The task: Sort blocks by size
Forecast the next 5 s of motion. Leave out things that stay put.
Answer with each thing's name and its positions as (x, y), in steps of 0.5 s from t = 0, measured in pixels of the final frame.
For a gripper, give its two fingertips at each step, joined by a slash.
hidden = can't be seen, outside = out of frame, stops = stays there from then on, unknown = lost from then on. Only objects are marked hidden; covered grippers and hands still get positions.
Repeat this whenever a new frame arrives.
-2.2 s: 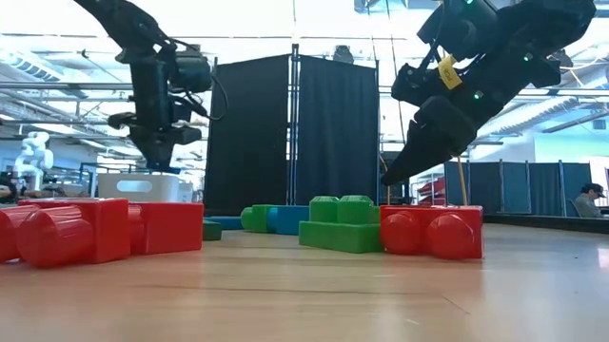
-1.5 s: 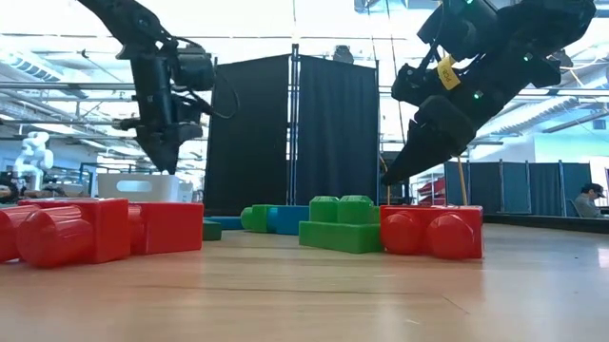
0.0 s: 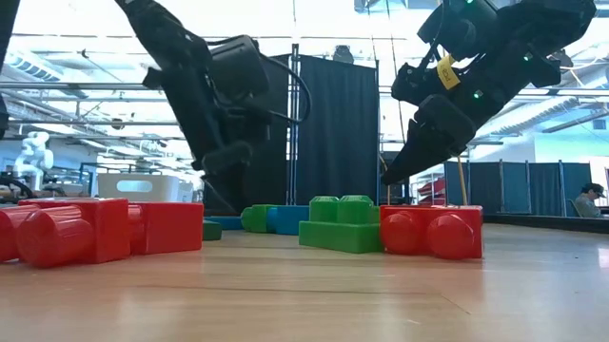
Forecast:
robot's left gripper: (239, 213)/(243, 216) (234, 215)/(239, 219) (209, 204)/(213, 208) (205, 204)/(212, 208) (222, 202)/(228, 205) (219, 202)/(223, 208) (235, 209)/(237, 214) (207, 199)/(216, 204) (203, 204)/(220, 211) (202, 222)/(216, 230) (208, 219)/(213, 222)

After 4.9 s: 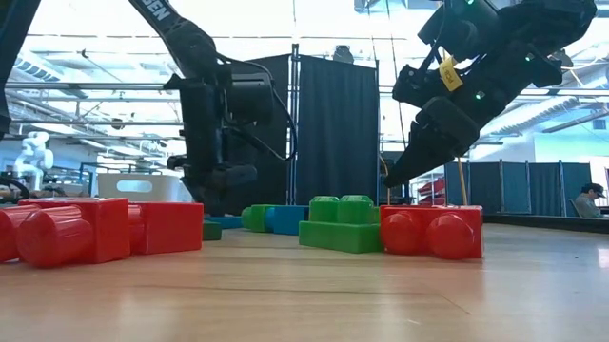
flat pink block: hidden (207, 190) (199, 150) (166, 163) hidden hidden hidden hidden hidden hidden hidden
robot's left gripper: (206, 223)/(211, 226) (208, 188)/(211, 192) (199, 149)/(203, 151) (166, 163)/(171, 165) (159, 182)/(165, 185) (161, 177)/(171, 181) (220, 156)/(228, 156) (273, 184)/(279, 184) (287, 204)/(291, 204) (286, 211)/(290, 212) (289, 211)/(292, 213)

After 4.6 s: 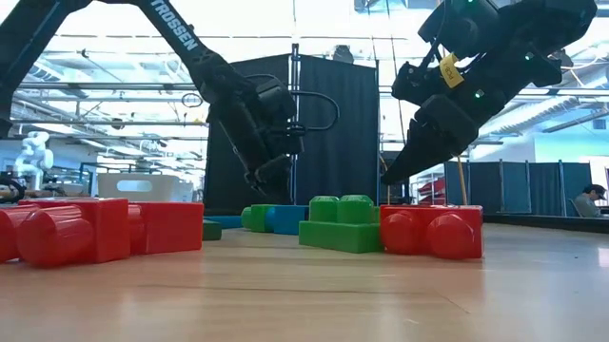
robot's left gripper: (286, 211)/(290, 212) (289, 211)/(292, 213) (286, 227)/(290, 230) (289, 221)/(291, 222) (261, 190)/(264, 190) (210, 148)/(214, 149) (162, 169)/(166, 171) (144, 175)/(153, 178) (144, 173)/(154, 177) (168, 153)/(178, 152) (194, 167)/(206, 163)
robot's right gripper: (383, 183)/(384, 182) (383, 183)/(384, 182) (383, 183)/(384, 182) (384, 183)/(385, 183) (384, 184)/(385, 183) (384, 184)/(385, 183) (383, 182)/(384, 182) (383, 182)/(384, 182) (384, 182)/(384, 182) (383, 183)/(383, 181) (373, 175)/(374, 173)

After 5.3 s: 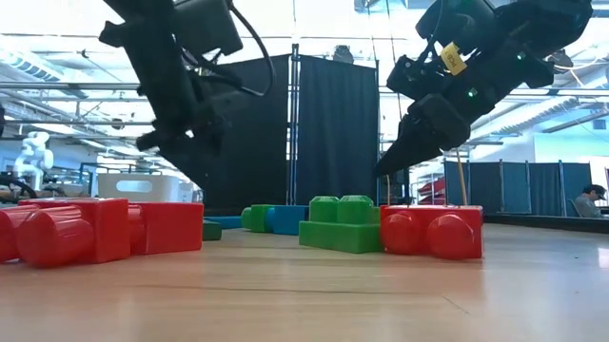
long flat blue block: (215, 222) (215, 222) (215, 222) (215, 222) (215, 222) (210, 199) (194, 180) (174, 161) hidden hidden hidden
robot's left gripper: (208, 188)/(222, 185) (215, 203)/(230, 202) (215, 203)/(234, 203) (208, 219)/(228, 221) (211, 222)/(222, 224) (207, 202)/(217, 204) (188, 149)/(197, 149) (166, 149)/(176, 150) (144, 172)/(155, 173) (142, 175)/(157, 178) (165, 160)/(175, 161)

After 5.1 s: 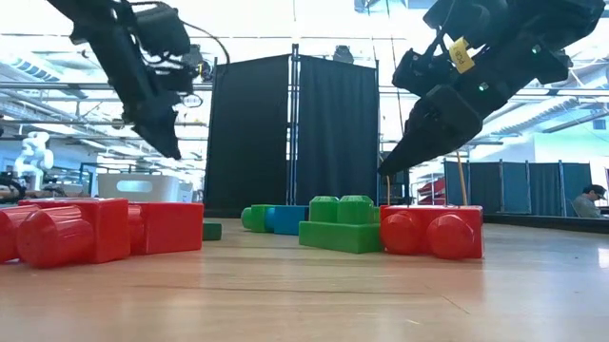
flat dark green block: (199, 230) (199, 230) (199, 230) (210, 230) (222, 230) (224, 230) (236, 229) (230, 212) (211, 166) (185, 165) (164, 163)
robot's left gripper: (171, 157)/(178, 157) (202, 136)/(194, 134) (224, 169)/(204, 173) (217, 215)/(187, 224) (220, 225)/(189, 234) (225, 228)/(194, 236) (231, 236)/(218, 237) (223, 214)/(219, 214) (207, 167)/(210, 168) (178, 162)/(185, 163) (155, 163)/(164, 165)
robot's right gripper: (378, 173)/(379, 172) (377, 173)/(378, 172) (387, 178)/(383, 174) (392, 183)/(387, 177) (392, 183)/(387, 178) (392, 183)/(387, 178) (392, 183)/(387, 178) (385, 176)/(384, 174) stops

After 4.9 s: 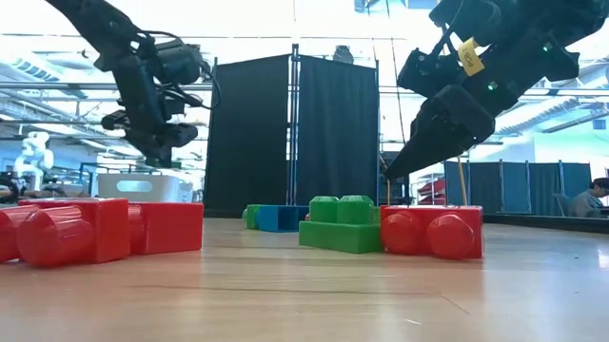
robot's left gripper: (159, 162)/(167, 165) (149, 166)/(163, 170) (181, 166)/(194, 166) (223, 146)/(233, 142) (263, 165)/(272, 161) (286, 189)/(293, 188) (288, 210)/(295, 211) (290, 211)/(298, 213) (297, 203)/(305, 204) (290, 212)/(298, 213) (289, 228)/(297, 231)

